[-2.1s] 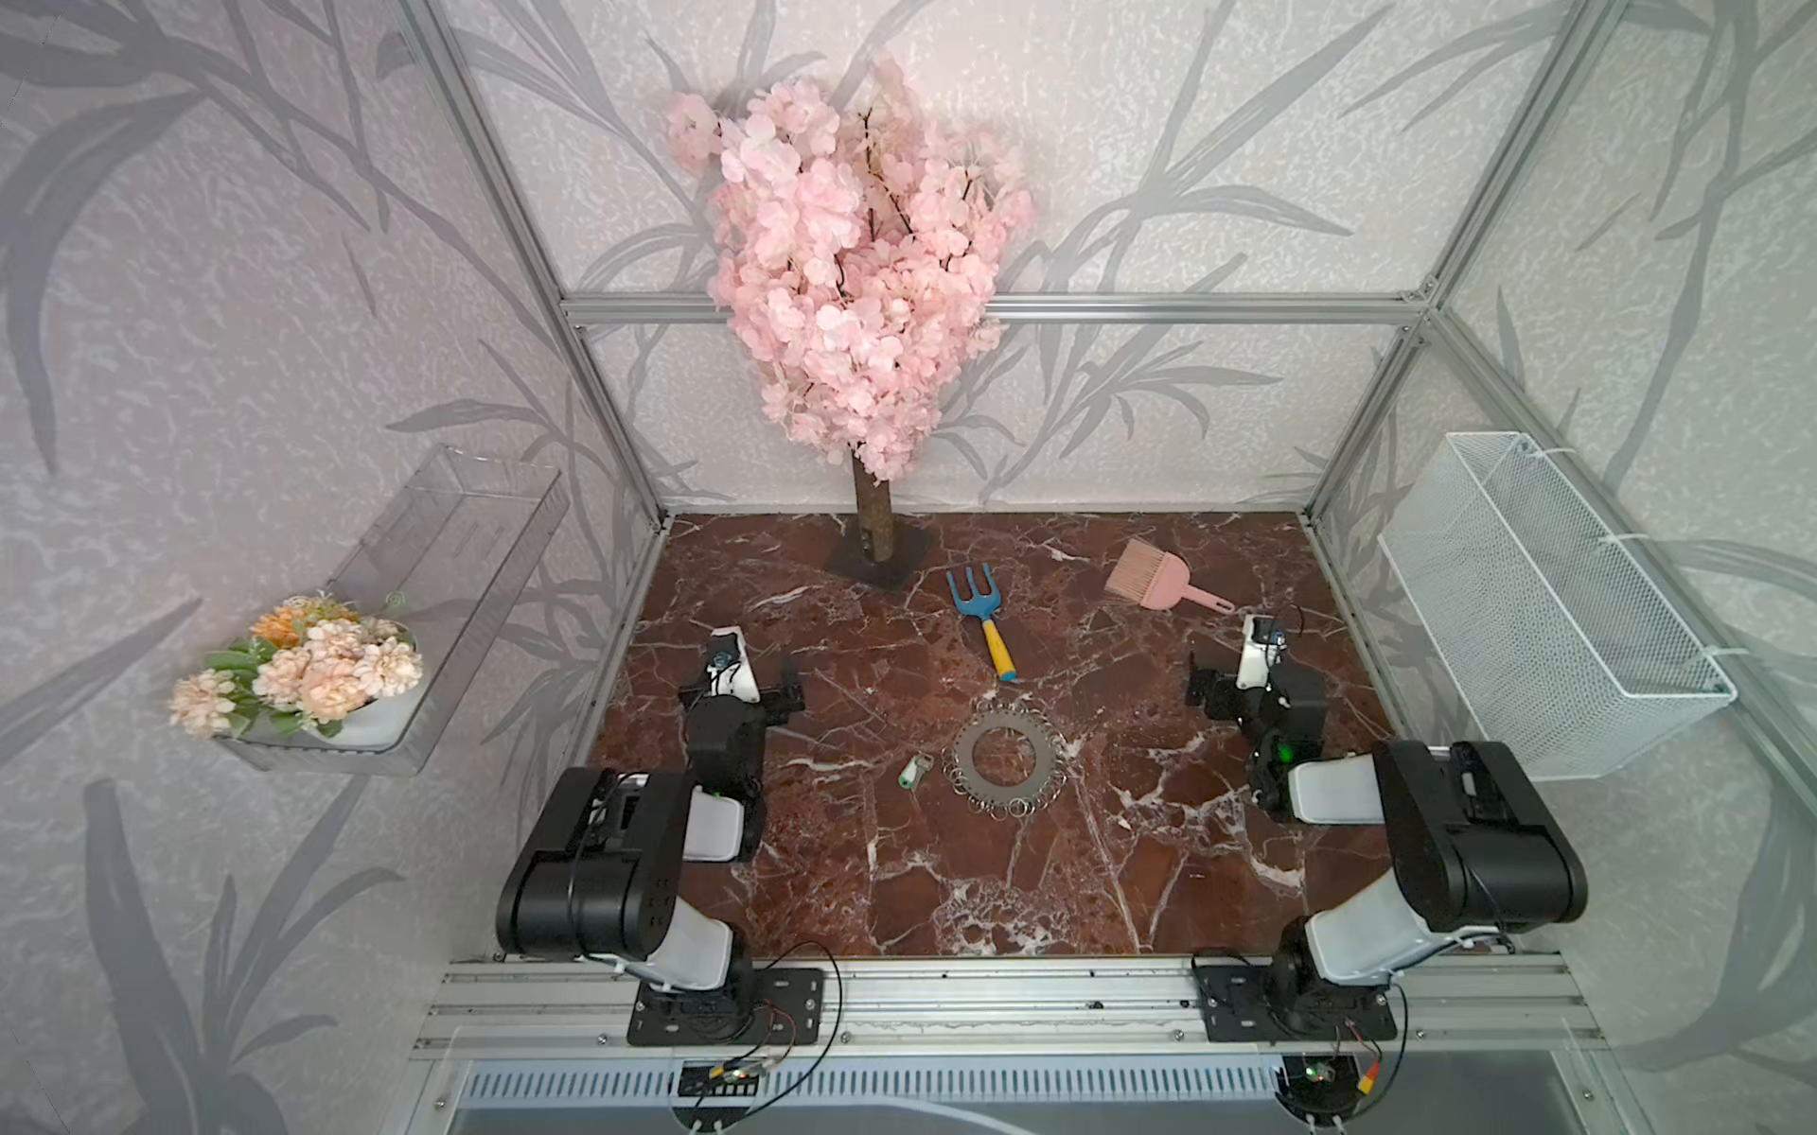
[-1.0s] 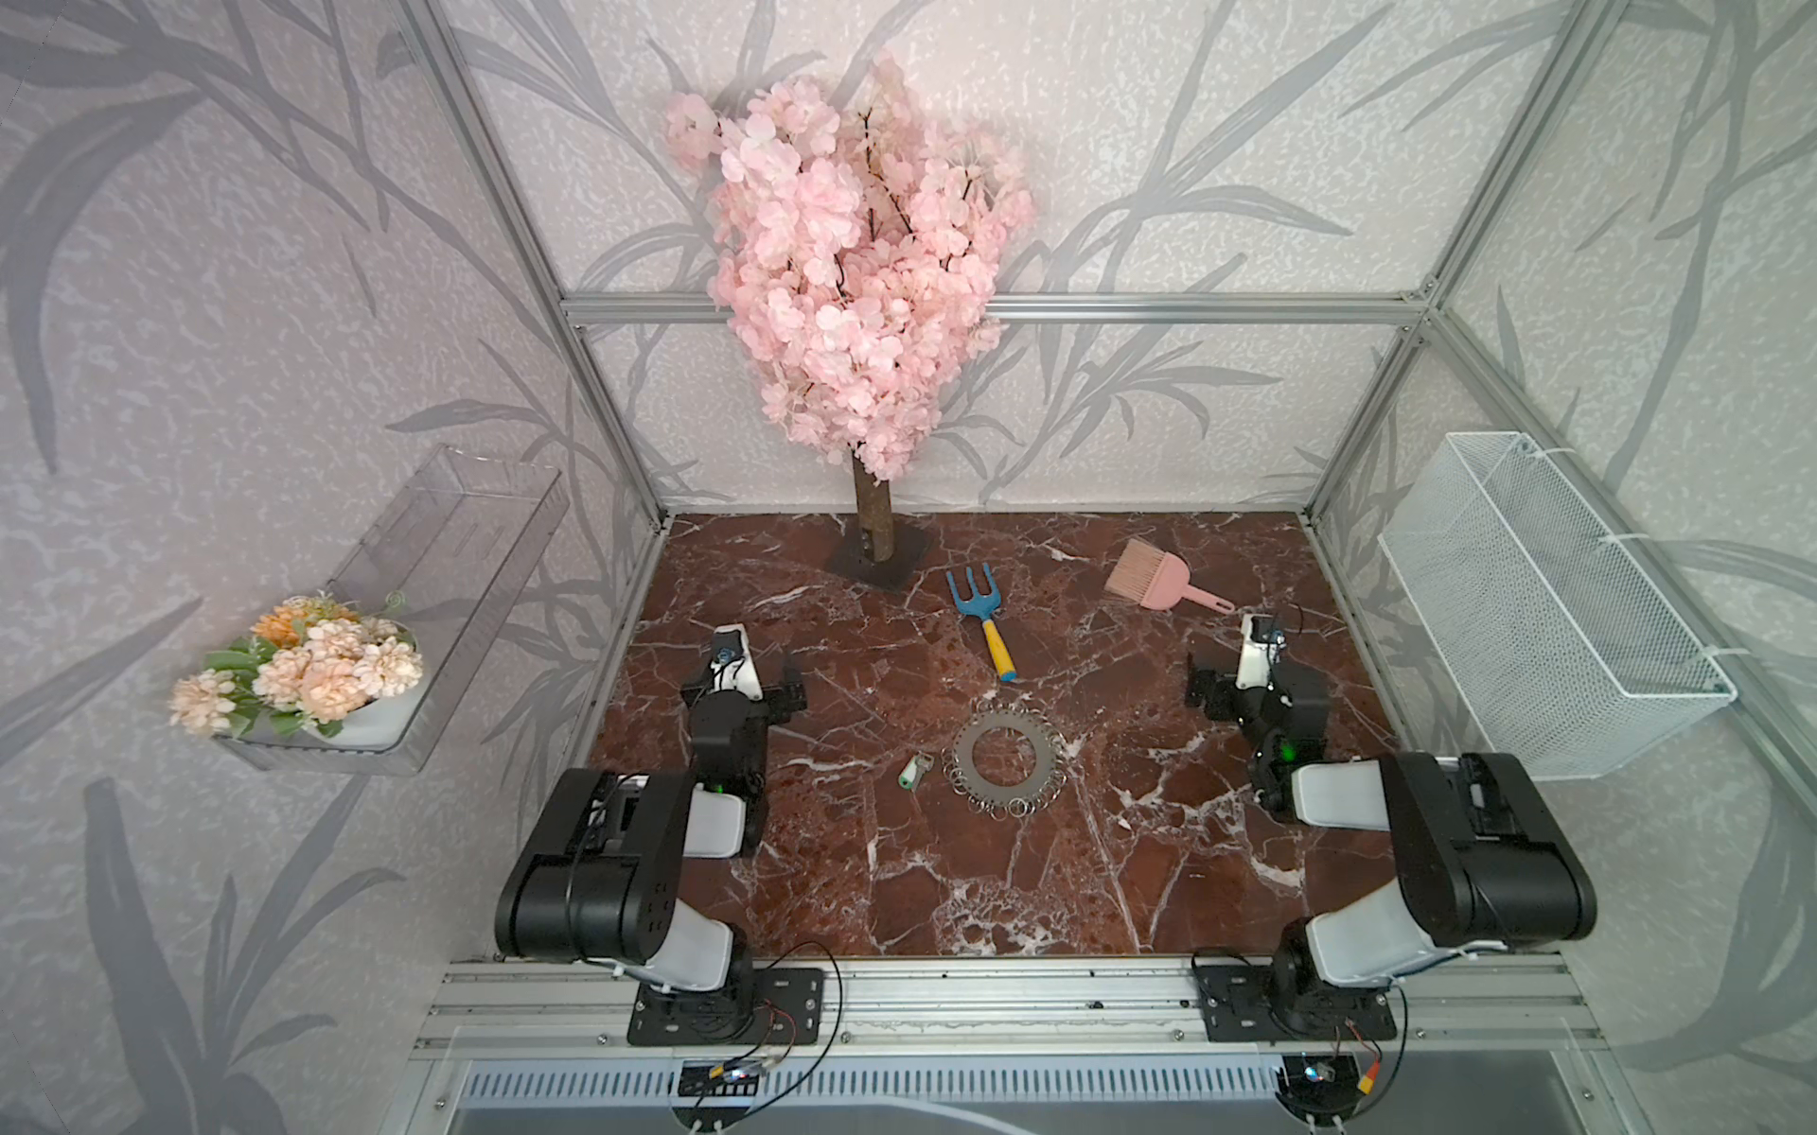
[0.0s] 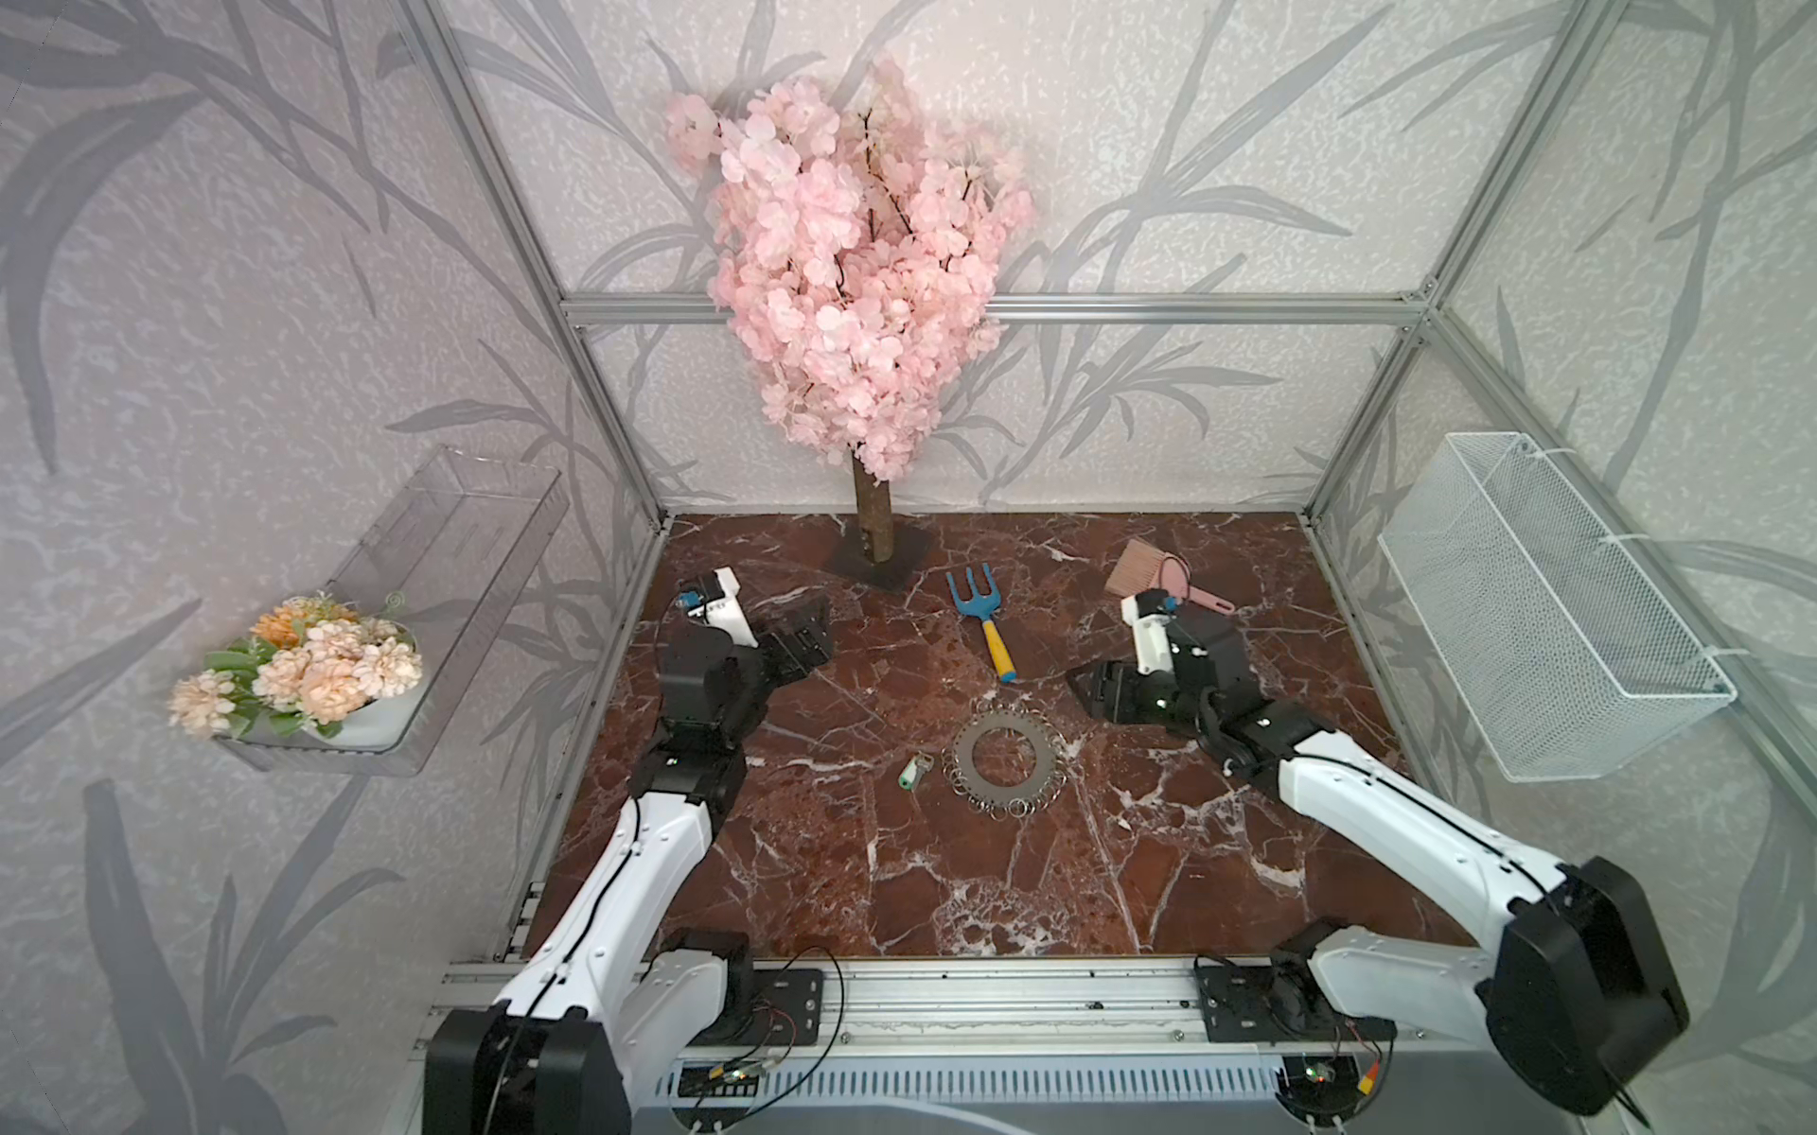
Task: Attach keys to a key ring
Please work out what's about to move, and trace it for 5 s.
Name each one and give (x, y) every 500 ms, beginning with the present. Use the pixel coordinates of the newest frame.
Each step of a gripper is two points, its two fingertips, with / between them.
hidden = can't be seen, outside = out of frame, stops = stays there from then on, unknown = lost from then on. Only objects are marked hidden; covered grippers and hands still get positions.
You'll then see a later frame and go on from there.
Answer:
left gripper: (815, 599)/(829, 630) (867, 653)/(872, 681) (875, 658)/(877, 684) (874, 658)/(877, 684) (872, 658)/(875, 684) (872, 658)/(875, 684) (872, 658)/(875, 684) (867, 658)/(872, 684) (848, 658)/(857, 685) (826, 655)/(840, 684) (821, 650)/(835, 681)
right gripper: (1073, 690)/(1070, 670) (978, 686)/(974, 672) (966, 722)/(957, 708) (974, 741)/(960, 726) (977, 741)/(962, 726) (970, 738)/(957, 726) (960, 740)/(949, 729) (952, 743)/(944, 733) (954, 743)/(947, 735) stops

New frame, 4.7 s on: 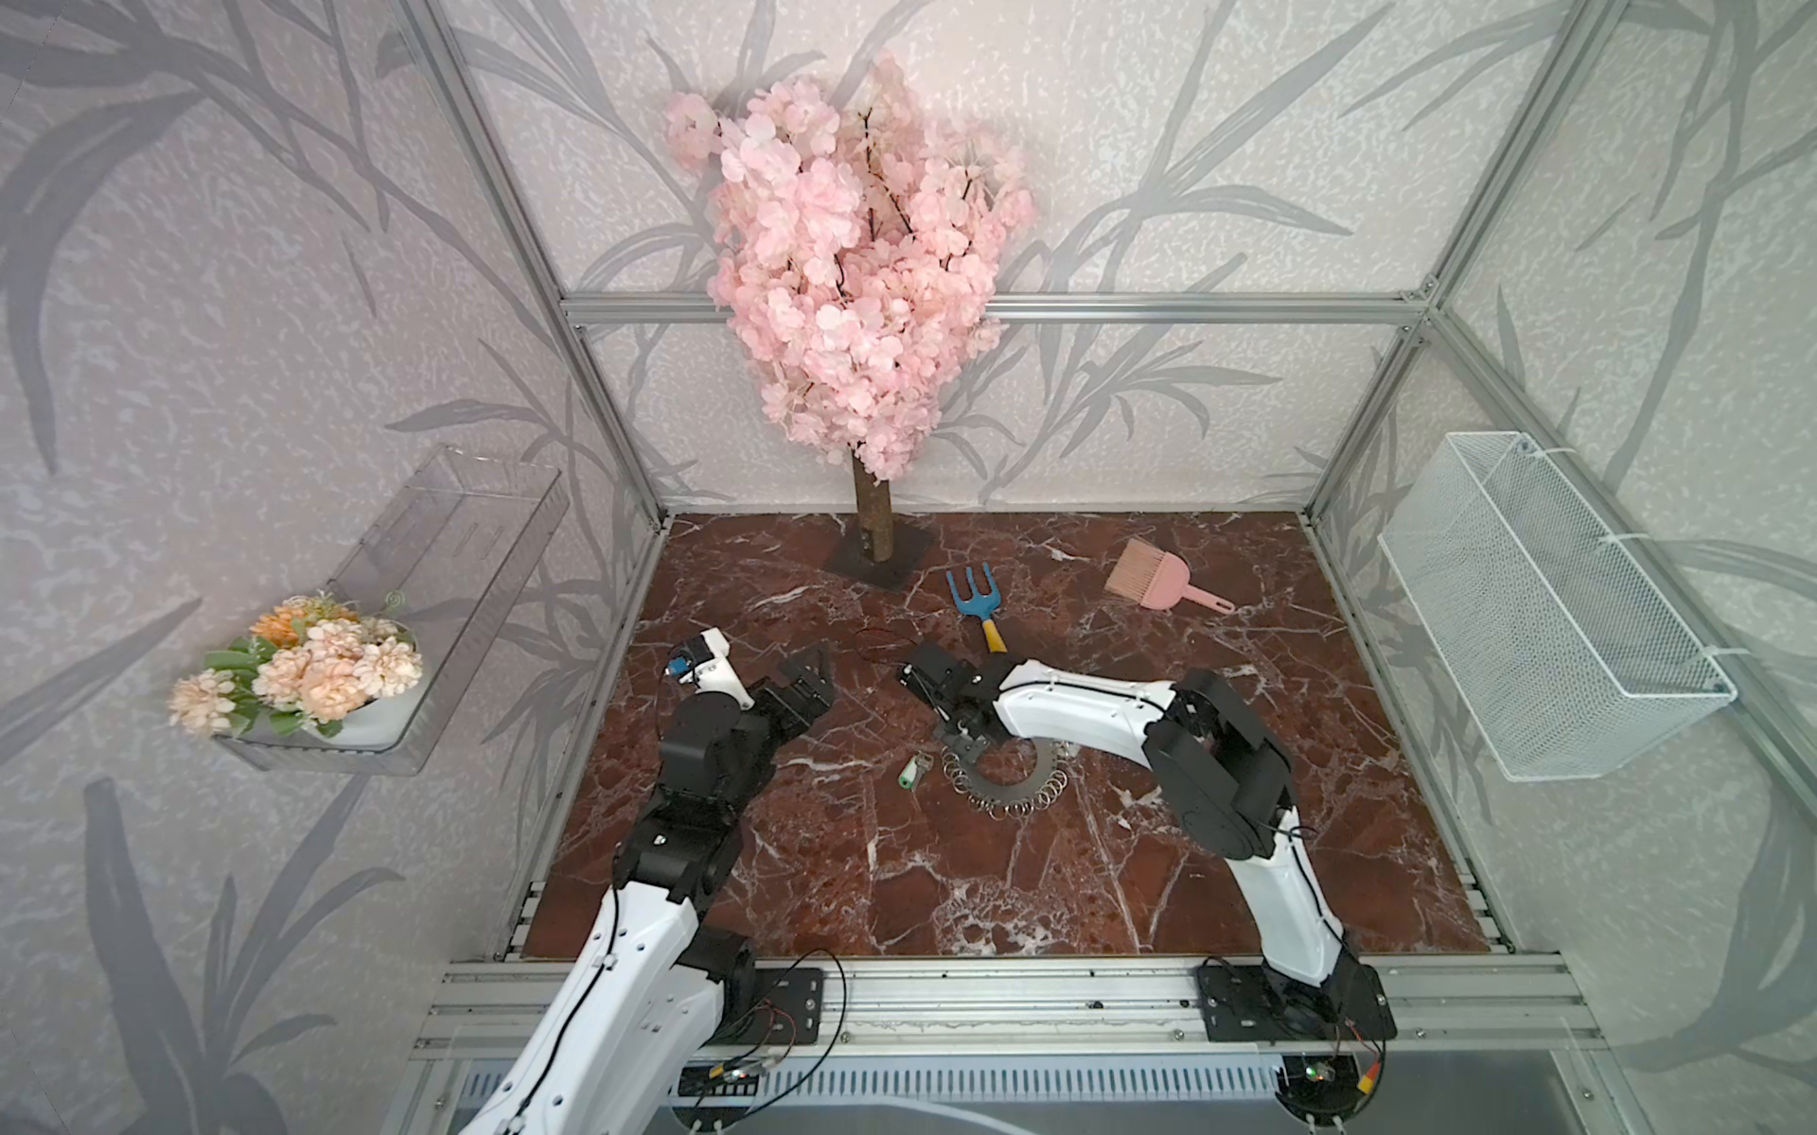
metal ring disc with small key rings: (1008, 763) (1008, 763) (1008, 763) (1024, 742) (1035, 709) (1011, 656) (994, 621) (996, 619) (1019, 644) (1008, 636) (1004, 642)
left gripper: (821, 650)/(835, 681) (822, 650)/(836, 681) (823, 650)/(837, 681) (836, 621)/(869, 644) (866, 585)/(912, 603) (941, 553)/(965, 582) (974, 556)/(988, 570) (980, 552)/(994, 566) (988, 553)/(999, 567) (994, 559)/(1002, 573) (1000, 563)/(1004, 575)
right gripper: (960, 738)/(954, 732) (967, 731)/(962, 726) (975, 725)/(969, 719) (1006, 708)/(1002, 701) (1035, 674)/(1032, 666) (1025, 596)/(1025, 591) (1011, 570)/(1011, 565) stops

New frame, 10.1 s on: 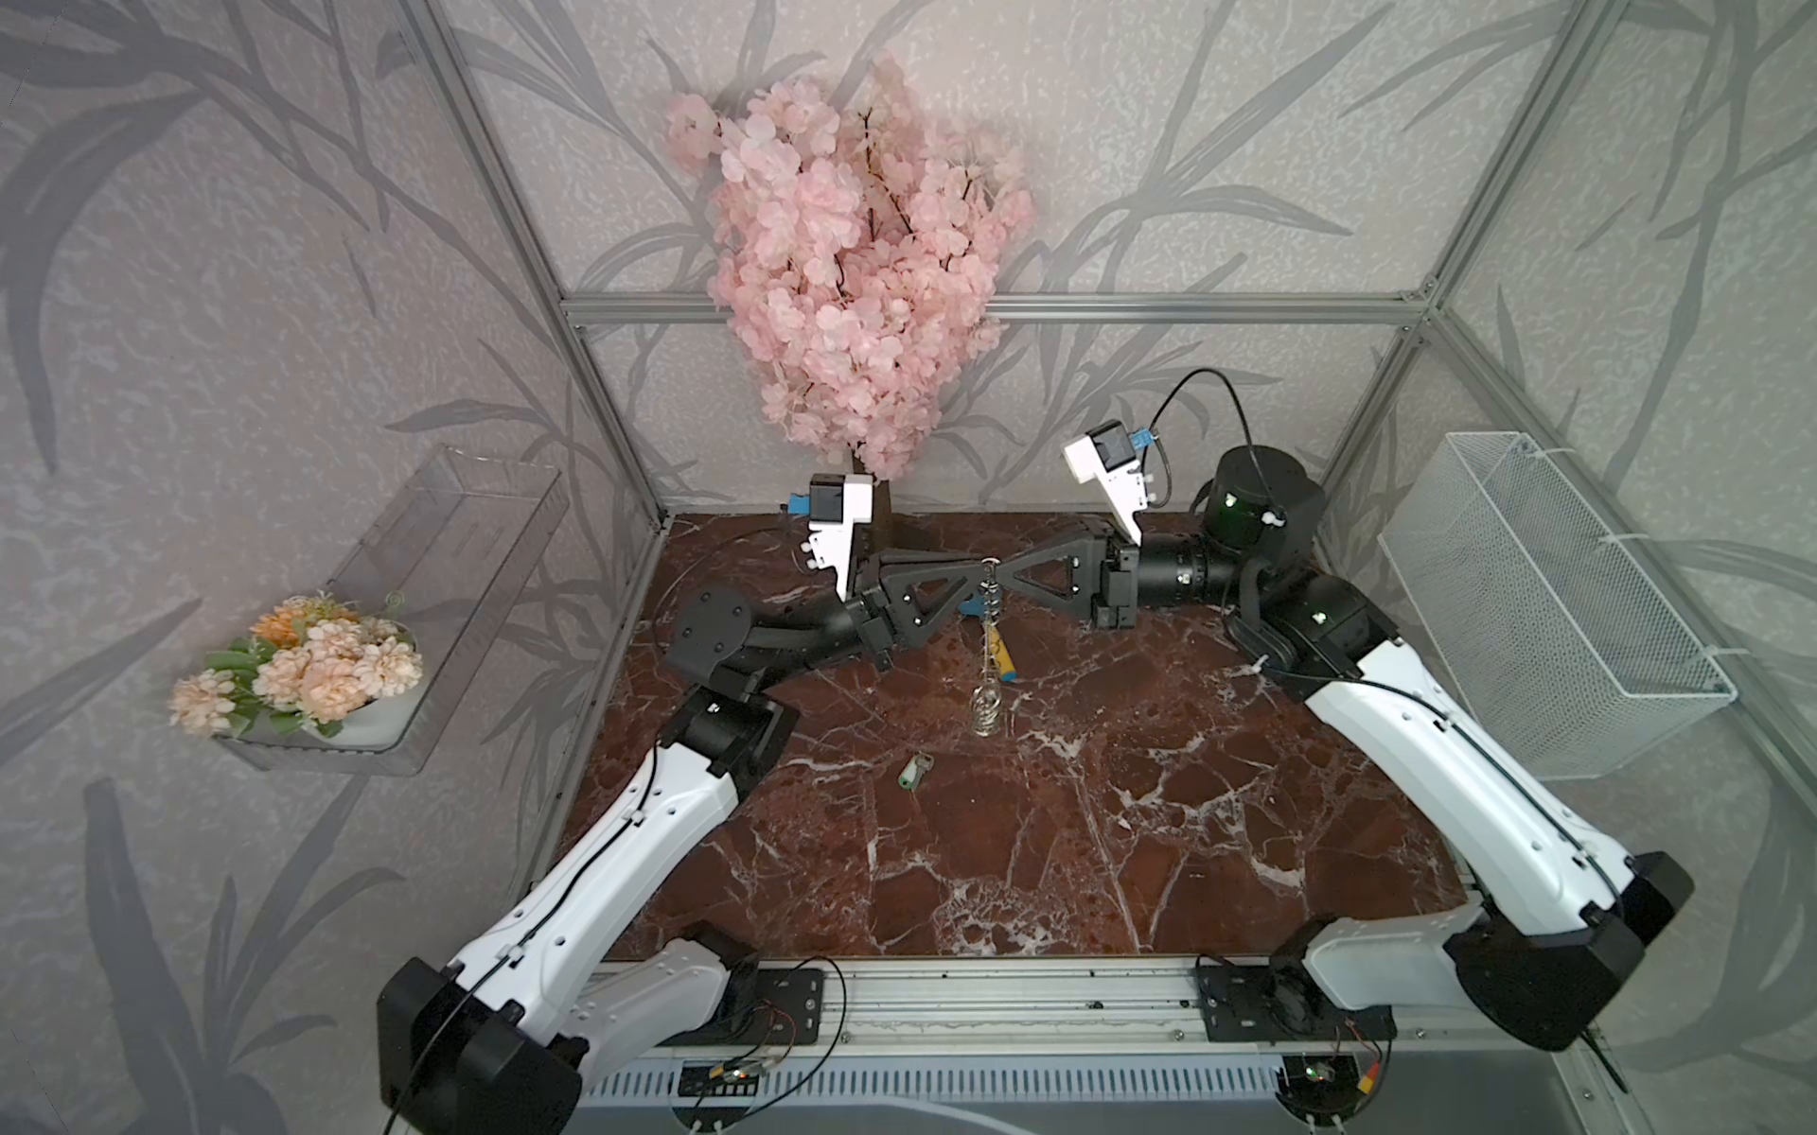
left gripper: (982, 562)/(982, 567) (988, 565)/(988, 573) (994, 569)/(994, 579) (996, 569)/(998, 583) (996, 567)/(1000, 585) (996, 565)/(1002, 587) (1002, 570)/(1007, 595) (1002, 579)/(1005, 593) (1001, 590)/(1001, 596) (990, 582)/(990, 587) (972, 539)/(974, 545)
right gripper: (994, 579)/(994, 570) (992, 585)/(992, 577) (991, 591)/(991, 585) (992, 590)/(992, 585) (993, 585)/(993, 580) (994, 582)/(994, 576) (999, 594)/(999, 589) (1002, 604)/(1002, 599) (1001, 607)/(1001, 595) (994, 610)/(996, 592) (984, 624)/(996, 585)

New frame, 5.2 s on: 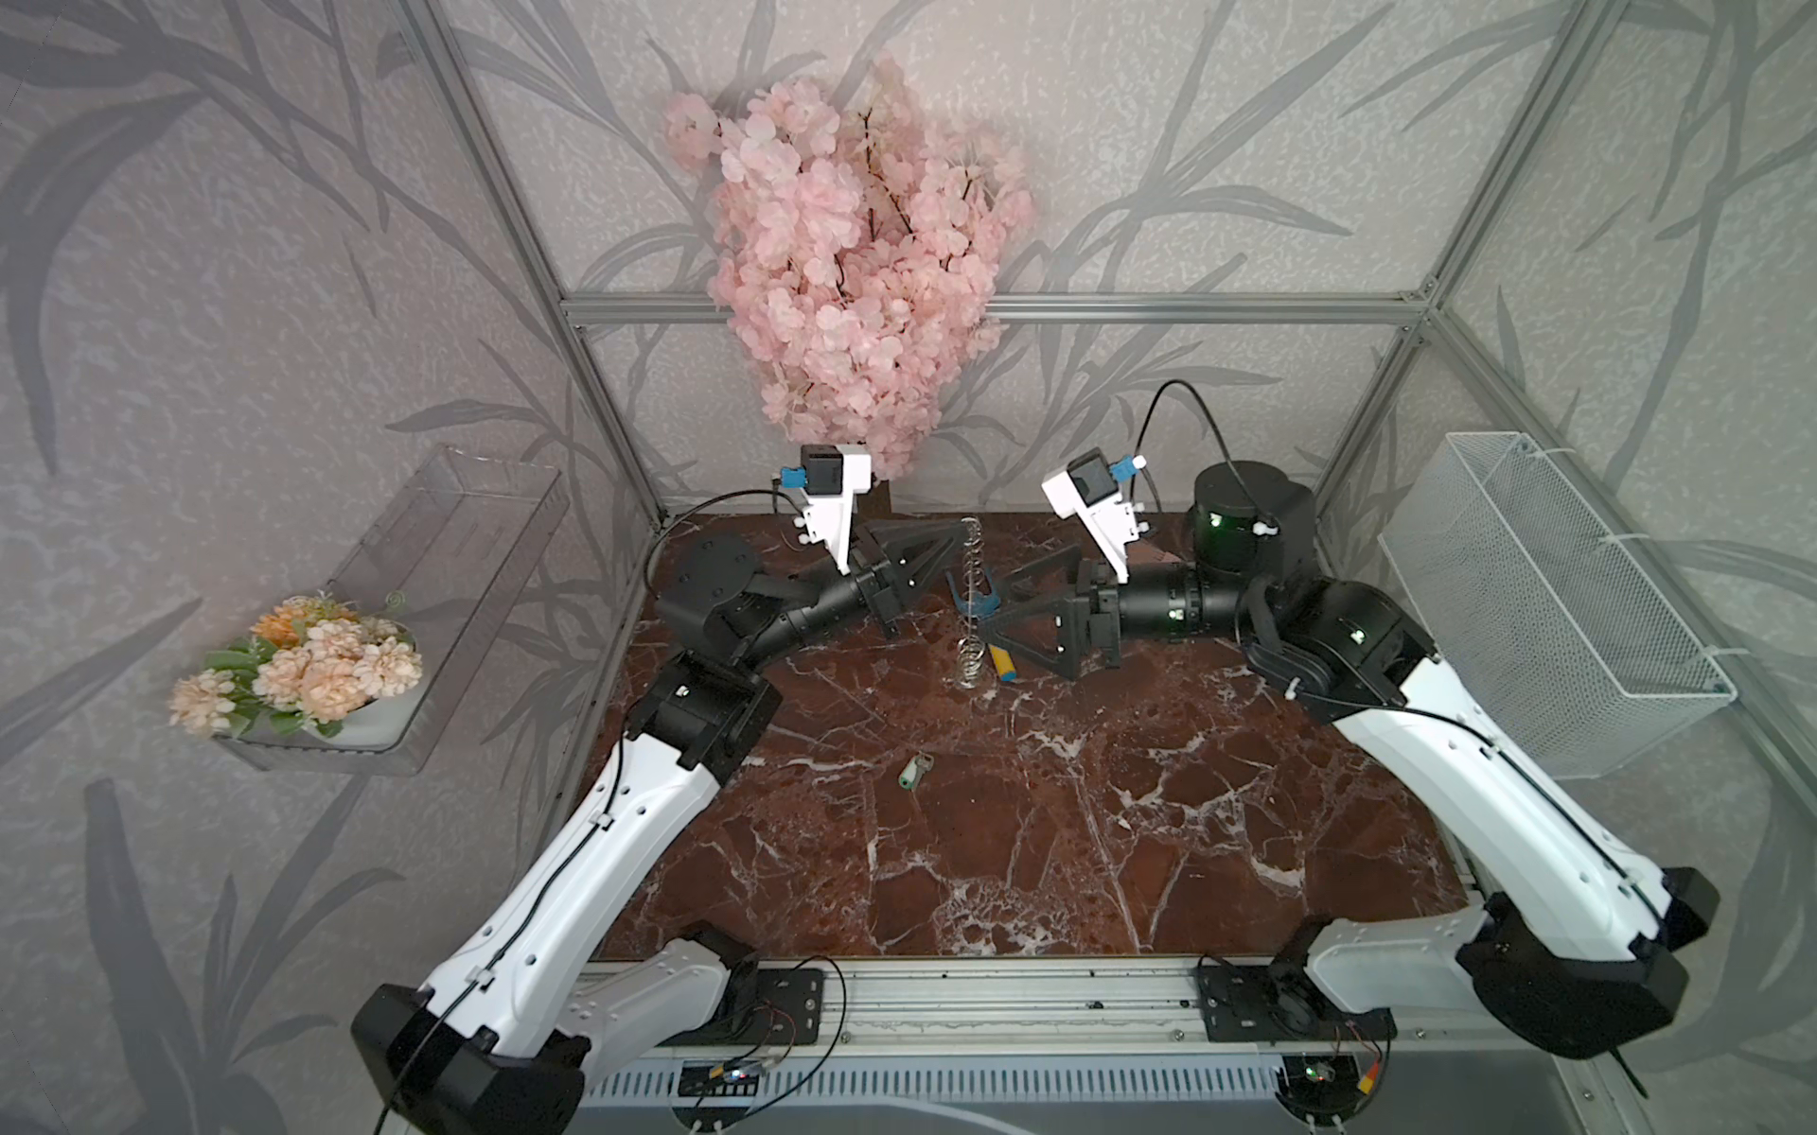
metal ring disc with small key rings: (971, 604) (965, 596) (974, 602) (968, 605) (963, 608) (954, 611) (939, 614) (919, 611) (906, 600) (906, 587) (908, 576)
left gripper: (965, 522)/(968, 528) (960, 519)/(962, 525) (957, 519)/(960, 525) (957, 521)/(960, 527) (957, 524)/(960, 529) (950, 527)/(953, 533) (928, 533)/(932, 537) (906, 529)/(911, 532) (900, 515)/(905, 519) (906, 505)/(911, 511) (911, 505)/(917, 511)
right gripper: (980, 630)/(996, 582) (928, 636)/(965, 590) (948, 607)/(965, 553) (952, 606)/(968, 562) (955, 605)/(972, 571) (952, 606)/(968, 577) (926, 611)/(944, 580) (918, 610)/(936, 577) (961, 581)/(971, 553) (994, 531)/(999, 511) (948, 514)/(951, 502)

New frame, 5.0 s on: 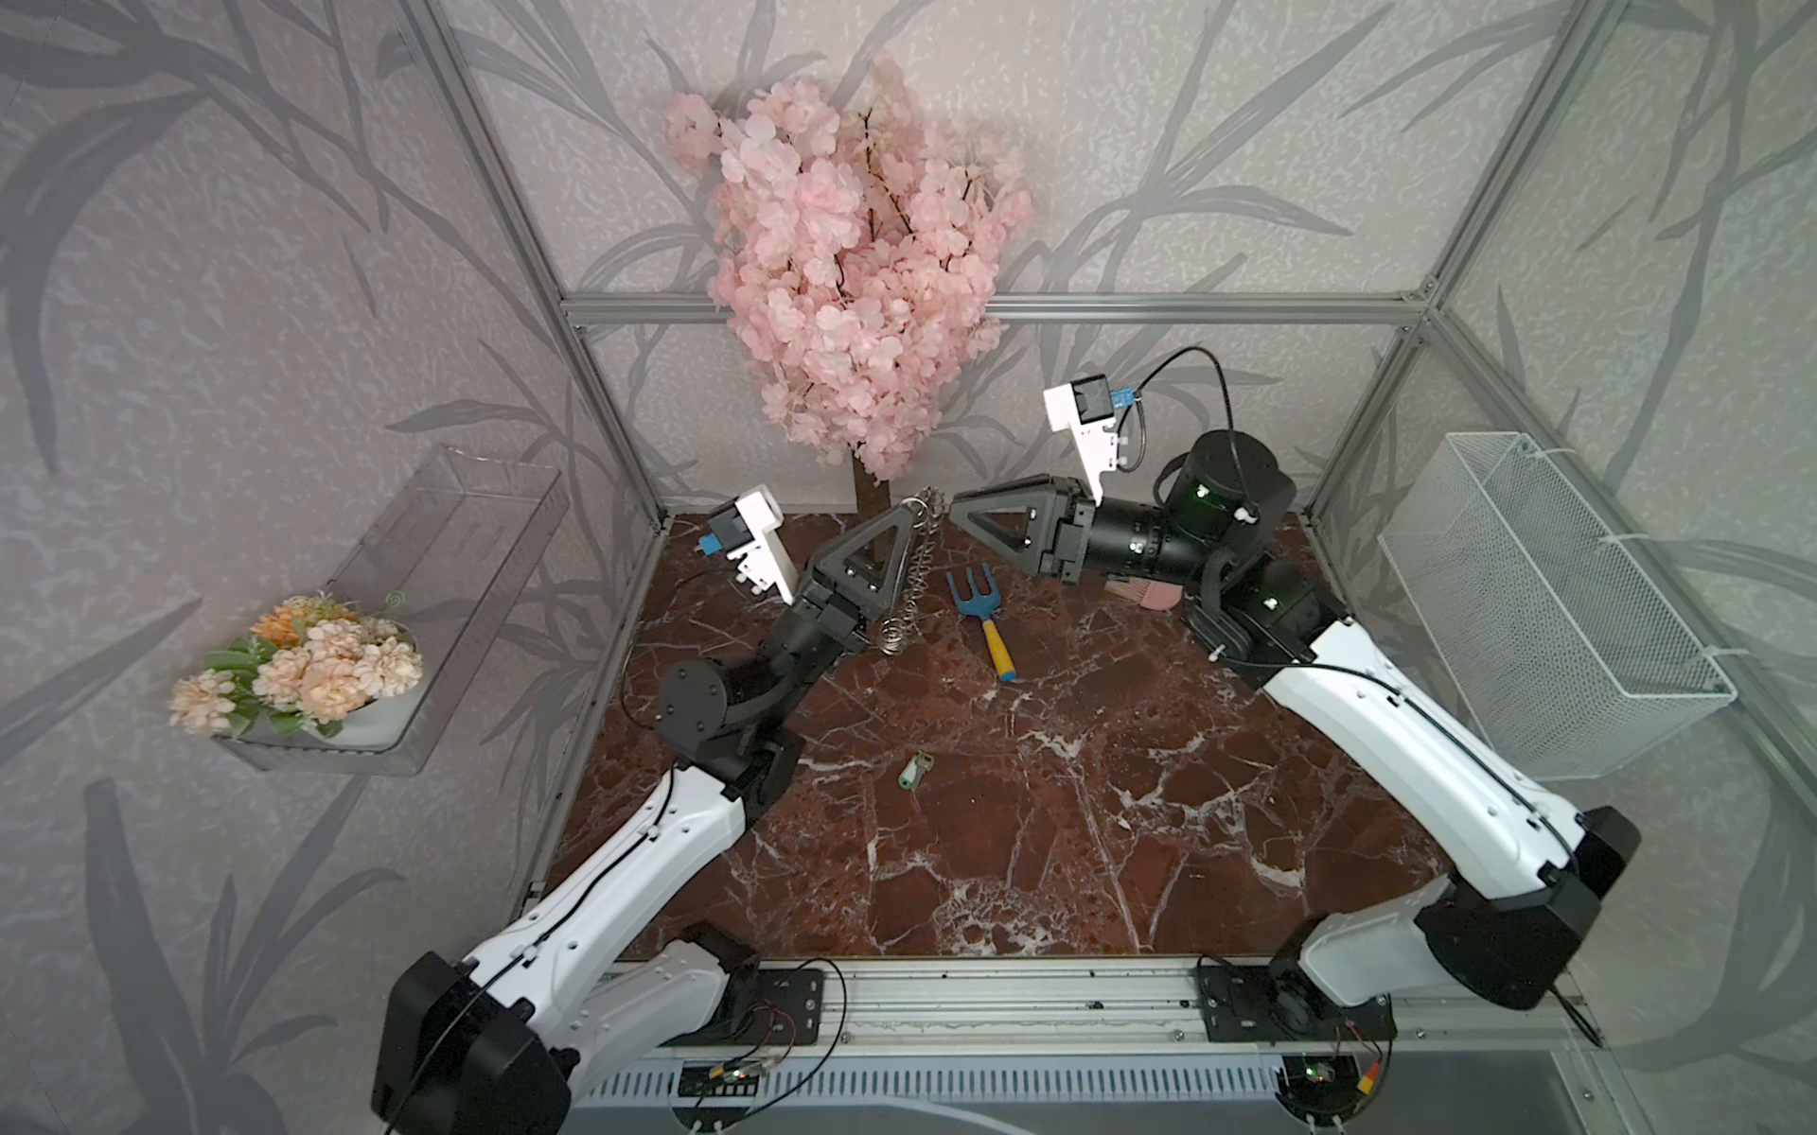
metal ring disc with small key rings: (908, 576) (917, 599) (917, 603) (960, 655) (989, 694) (995, 717) (997, 737) (985, 741) (990, 735) (996, 725) (994, 704)
left gripper: (911, 505)/(917, 511) (914, 508)/(920, 514) (916, 508)/(927, 519) (943, 522)/(960, 544) (970, 557)/(985, 586) (986, 601)/(995, 631) (1000, 641)/(1002, 669) (1004, 664)/(1004, 678) (1010, 669)/(1010, 675) (1012, 652)/(1012, 657) (1008, 627)/(1008, 633)
right gripper: (948, 514)/(951, 502) (923, 519)/(923, 511) (928, 528)/(928, 519) (957, 573)/(957, 566) (983, 619)/(983, 613) (998, 652)/(998, 646) (1011, 678)/(1011, 672) (1010, 677)/(1010, 672) (1004, 674)/(1004, 664) (1009, 646)/(1011, 629) (1028, 593)/(1033, 576)

